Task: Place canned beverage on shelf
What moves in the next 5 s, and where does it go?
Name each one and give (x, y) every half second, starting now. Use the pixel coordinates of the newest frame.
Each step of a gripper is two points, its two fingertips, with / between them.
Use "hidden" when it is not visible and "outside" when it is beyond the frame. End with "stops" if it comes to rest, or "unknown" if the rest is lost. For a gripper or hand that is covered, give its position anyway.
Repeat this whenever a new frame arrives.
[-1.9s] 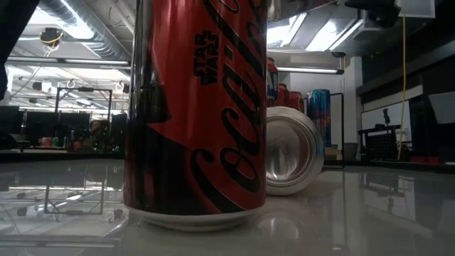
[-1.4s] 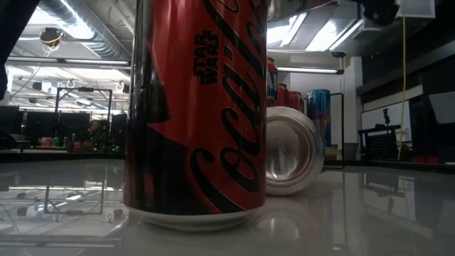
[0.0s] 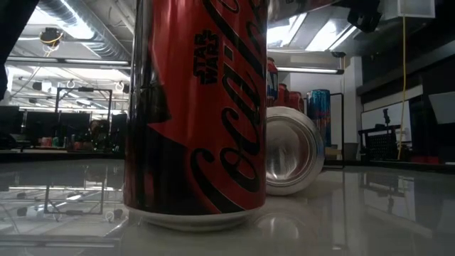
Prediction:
white Celsius Peach Vibe can: (307, 1) (310, 3) (312, 6) (315, 9) (315, 6) (336, 34) (354, 60) (372, 86) (390, 112) stops
left gripper: outside outside outside outside outside (153, 32)/(178, 11) (147, 36)/(172, 16) (139, 41)/(164, 22) (131, 46)/(156, 28) stops
right gripper: (334, 0)/(333, 5) (338, 0)/(334, 8) (342, 0)/(336, 12) (347, 0)/(340, 14) (348, 0)/(343, 9) (360, 0)/(345, 3) (366, 22)/(358, 23) (370, 48)/(372, 48) (374, 75)/(387, 74) (373, 74)/(389, 73) (364, 60)/(391, 50)

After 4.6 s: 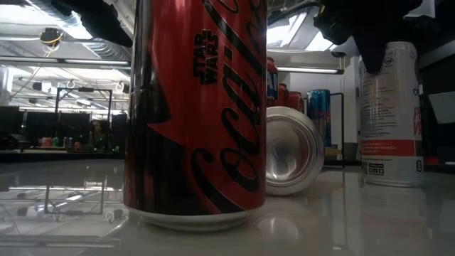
white Celsius Peach Vibe can: (391, 114) (390, 114) (390, 114) (390, 114) (390, 114) (390, 114) (386, 114) (381, 113) (370, 112) (348, 96) (334, 65)
left gripper: (131, 46)/(156, 28) (132, 45)/(158, 27) (133, 43)/(159, 25) (145, 35)/(171, 20) (149, 32)/(174, 18) stops
right gripper: (373, 73)/(390, 73) (362, 57)/(391, 45) (351, 41)/(393, 17) (347, 38)/(410, 16) (349, 57)/(420, 41) (350, 70)/(420, 58) (349, 69)/(415, 59) (349, 66)/(410, 58) (344, 63)/(397, 56) (328, 38)/(375, 40) (320, 9)/(365, 12)

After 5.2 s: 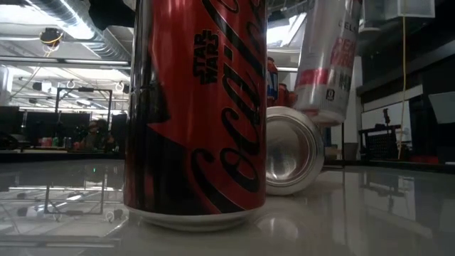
white Celsius Peach Vibe can: (328, 51) (300, 46) (273, 42) hidden hidden hidden hidden hidden hidden hidden hidden
right gripper: (318, 0)/(360, 0) outside outside outside outside (216, 30)/(250, 30) (215, 31)/(249, 31) (215, 31)/(249, 31) (210, 30)/(254, 30) (214, 25)/(262, 24) (227, 18)/(269, 14)

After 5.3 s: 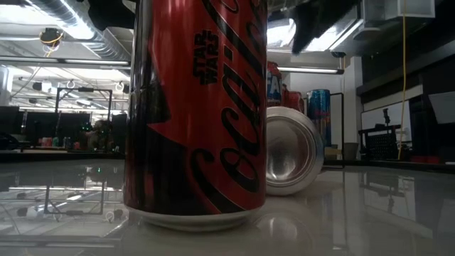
left gripper: (149, 32)/(174, 18) (151, 31)/(176, 17) (164, 18)/(185, 7) outside outside outside outside outside outside outside outside
right gripper: (270, 20)/(295, 55) (290, 91)/(314, 80) (280, 86)/(304, 74) (288, 88)/(308, 79) (295, 68)/(303, 71) (286, 11)/(311, 23) outside outside outside outside outside

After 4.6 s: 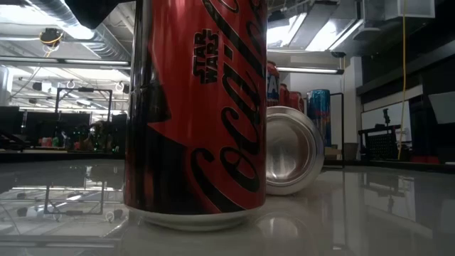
red and black Star Wars Coca-Cola can: (197, 103) (193, 103) (188, 103) (184, 103) (196, 85) (234, 42) (309, 7) (337, 6) (318, 30) (313, 71) (311, 99)
left gripper: outside outside outside outside outside outside outside (153, 5)/(159, 1) (155, 7)/(160, 2) (164, 16)/(169, 9) (171, 22)/(175, 15)
right gripper: outside outside outside (213, 19)/(257, 24) (212, 18)/(256, 23) outside outside outside (317, 12)/(306, 0) (317, 51)/(309, 36) (315, 82)/(308, 63)

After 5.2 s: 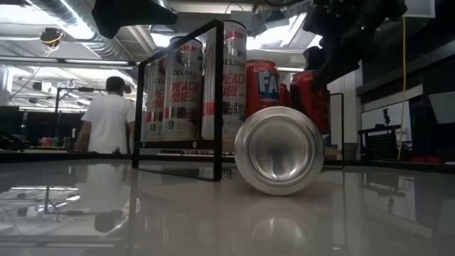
red and black Star Wars Coca-Cola can: (310, 105) (309, 108) (305, 114) stops
right gripper: (314, 90)/(306, 70) (311, 92)/(306, 74) (308, 98)/(304, 80) (308, 98)/(304, 80) (307, 99)/(304, 80) (307, 100)/(303, 81) (308, 99)/(300, 82) (305, 86)/(295, 78) (299, 65)/(296, 62) (316, 83)/(306, 78) (333, 102)/(317, 95)

